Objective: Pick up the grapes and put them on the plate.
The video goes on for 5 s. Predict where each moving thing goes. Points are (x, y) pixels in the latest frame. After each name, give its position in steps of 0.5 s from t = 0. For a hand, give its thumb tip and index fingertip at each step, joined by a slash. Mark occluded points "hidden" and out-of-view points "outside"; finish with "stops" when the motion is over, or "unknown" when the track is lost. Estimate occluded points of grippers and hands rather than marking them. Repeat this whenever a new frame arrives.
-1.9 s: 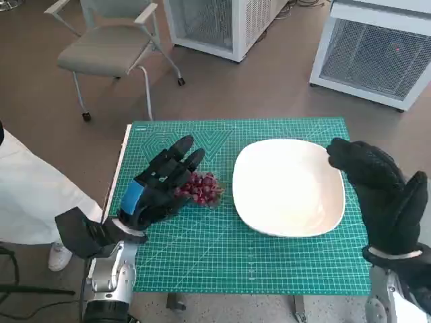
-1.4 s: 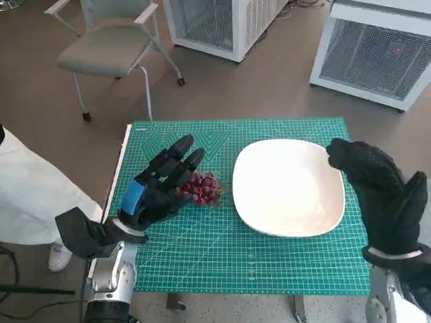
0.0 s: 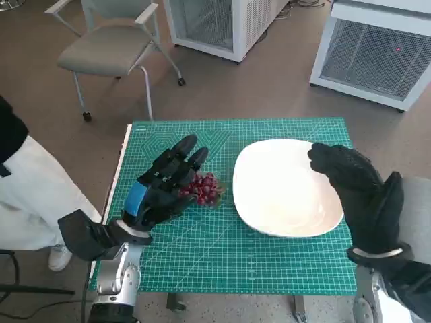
left robot hand: (195, 196)/(194, 137) (193, 196)/(192, 136) (197, 198)/(197, 142) (200, 207)/(202, 150) (201, 210)/(207, 151) (199, 207)/(208, 149) (195, 203)/(204, 154) (193, 202)/(207, 161) (193, 202)/(209, 163) (193, 201)/(208, 165) (193, 199)/(208, 167)

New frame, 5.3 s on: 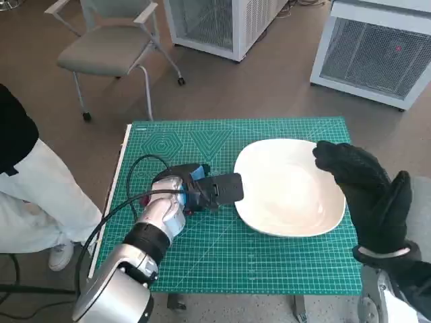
bunch of red grapes: (182, 193) (180, 192) (178, 191) (177, 190) hidden hidden (191, 162) (199, 161) (210, 164) (233, 166) (262, 167)
left robot hand: (193, 199)/(207, 168) (192, 197)/(208, 166) (191, 195)/(208, 163) (192, 192)/(208, 159) (194, 186)/(212, 154) (198, 177)/(217, 146) (206, 169)/(225, 136) (215, 169)/(232, 134) (226, 171)/(242, 136) (250, 172)/(267, 137) (282, 171)/(302, 135)
right robot hand: (403, 173)/(321, 143) (403, 173)/(321, 143) (403, 173)/(321, 143) (403, 172)/(321, 143) (404, 172)/(322, 142) (405, 171)/(323, 141) (406, 171)/(323, 140) (407, 171)/(323, 140) (409, 172)/(325, 140) (416, 175)/(330, 142) (425, 181)/(337, 144)

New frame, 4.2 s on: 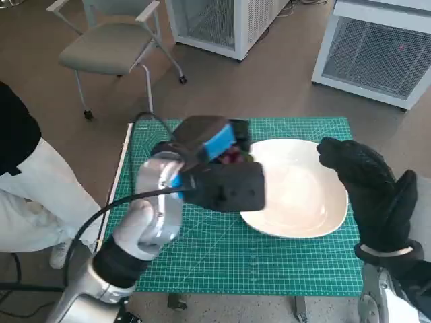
bunch of red grapes: (215, 165) (245, 166) (274, 168) (284, 174) (279, 187) (287, 194) (295, 200) stops
left robot hand: (230, 172)/(246, 137) (262, 171)/(281, 136) (295, 170)/(316, 135) (303, 175)/(325, 139) (299, 181)/(324, 145) (297, 179)/(328, 142) (292, 174)/(325, 131) (270, 163)/(288, 106) (229, 168)/(225, 108) (200, 184)/(186, 122) (198, 190)/(185, 125)
right robot hand: (410, 172)/(325, 140) (419, 177)/(333, 143) (428, 183)/(341, 145) (430, 184)/(345, 145) (430, 184)/(345, 145) (430, 184)/(344, 146) (430, 183)/(343, 146) (429, 182)/(342, 144) (426, 178)/(340, 141) (421, 176)/(336, 142) (419, 173)/(334, 141)

